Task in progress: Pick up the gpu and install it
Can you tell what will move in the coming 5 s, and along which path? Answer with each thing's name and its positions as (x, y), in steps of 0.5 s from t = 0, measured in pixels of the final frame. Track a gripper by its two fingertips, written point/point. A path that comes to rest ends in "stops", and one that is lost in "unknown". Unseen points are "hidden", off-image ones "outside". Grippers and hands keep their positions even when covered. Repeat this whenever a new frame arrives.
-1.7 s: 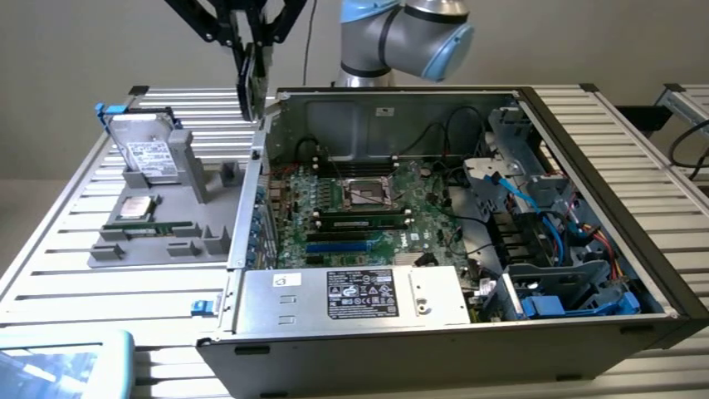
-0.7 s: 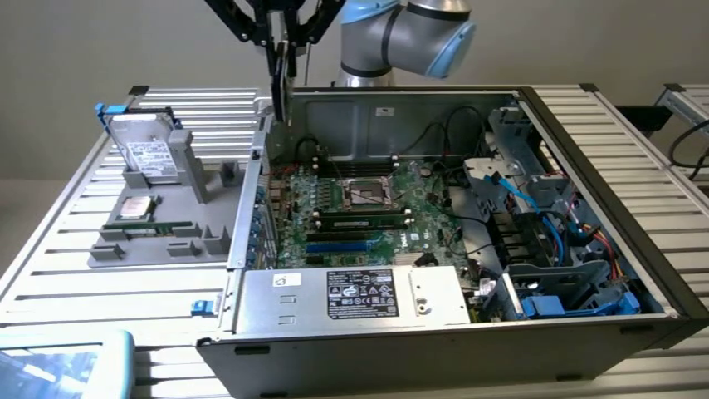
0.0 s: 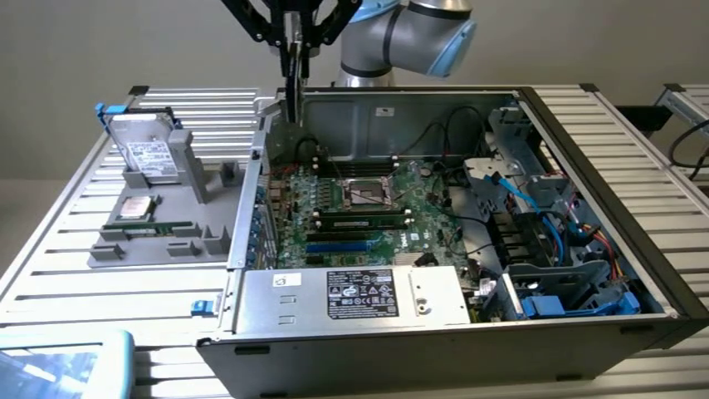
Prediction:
graphics card: (294, 84) (296, 84) (306, 84) (322, 84) (336, 86) (349, 89) (361, 92) (374, 95) (386, 99) (393, 104) (397, 110)
gripper: (302, 70)/(287, 70) (303, 70)/(287, 70) (312, 70)/(297, 70) (328, 71)/(313, 70) (340, 74)/(325, 73) (353, 77)/(337, 76) (363, 80)/(348, 79) (377, 84)/(362, 83) (391, 88)/(376, 87) (398, 94)/(383, 93) (400, 101)/(385, 100)

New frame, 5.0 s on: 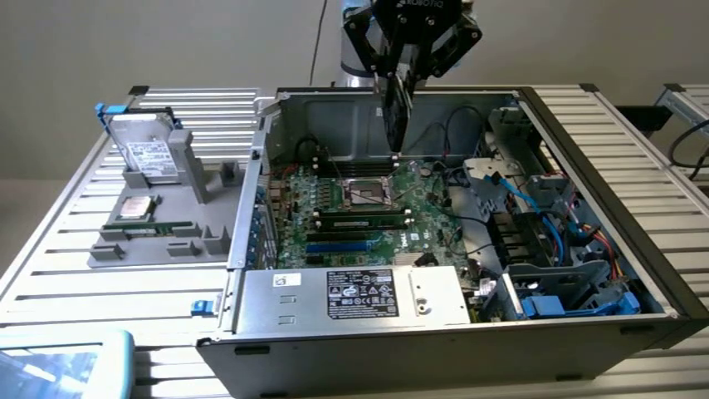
gripper: (400, 101)/(385, 100) (409, 107)/(394, 106) (412, 109)/(398, 108) (412, 109)/(398, 108) (411, 108)/(397, 109) (409, 107)/(396, 108) stops

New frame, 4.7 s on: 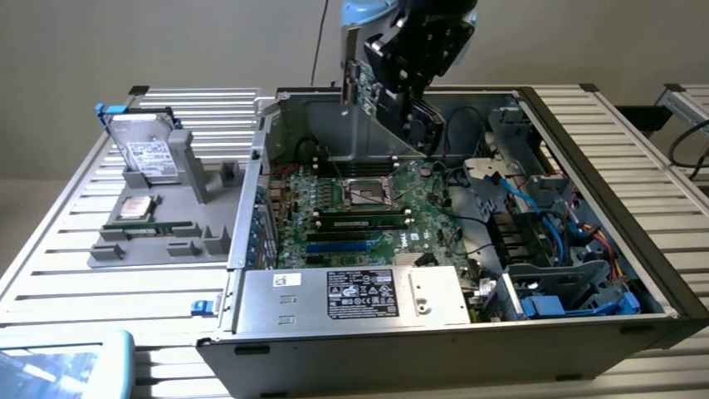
gripper: (405, 107)/(395, 111) (404, 107)/(395, 112) (403, 108)/(395, 113) (402, 108)/(395, 115) (402, 109)/(395, 116) (401, 110)/(396, 117) (400, 111)/(397, 118) (400, 112)/(398, 120) (400, 113)/(399, 121) (401, 114)/(401, 123) (404, 116)/(406, 124)

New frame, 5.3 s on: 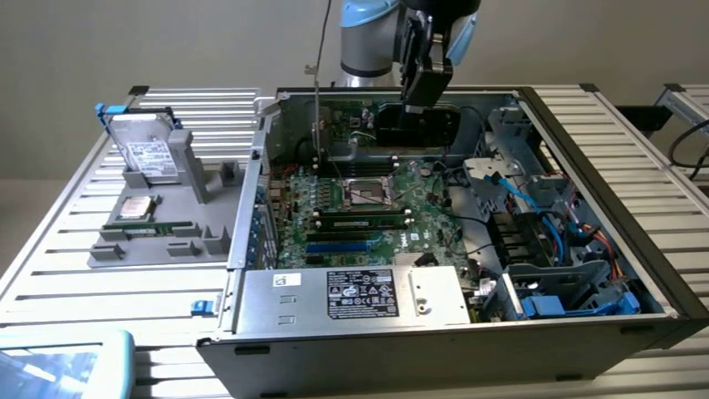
graphics card: (388, 124) (387, 126) (384, 129) (380, 134) (376, 139) (373, 143) (370, 148) (367, 152) (364, 157) (363, 163) (363, 170)
gripper: (404, 116)/(406, 124) (403, 117)/(405, 125) (401, 120)/(403, 128) (396, 124)/(398, 133) (391, 129)/(393, 137) (389, 132)/(391, 141) (387, 136)/(389, 144) (383, 140)/(385, 149) (380, 145)/(382, 154) (380, 151)/(382, 160) (379, 157)/(381, 166)

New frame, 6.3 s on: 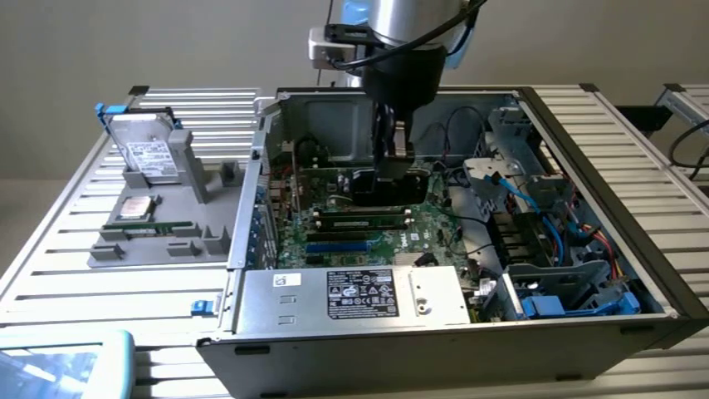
graphics card: (361, 190) (359, 196) (357, 201) (354, 206) (350, 210) (347, 214) (344, 217) (342, 218) (341, 219) (338, 222) (337, 224)
gripper: (377, 178)/(379, 187) (376, 186)/(377, 196) (375, 190)/(377, 199) (372, 191)/(374, 201) (367, 197)/(369, 207) (365, 203)/(366, 213) (361, 207)/(362, 216) (359, 207)/(360, 217) (357, 208)/(358, 218) (356, 212)/(357, 221) (354, 214)/(355, 224)

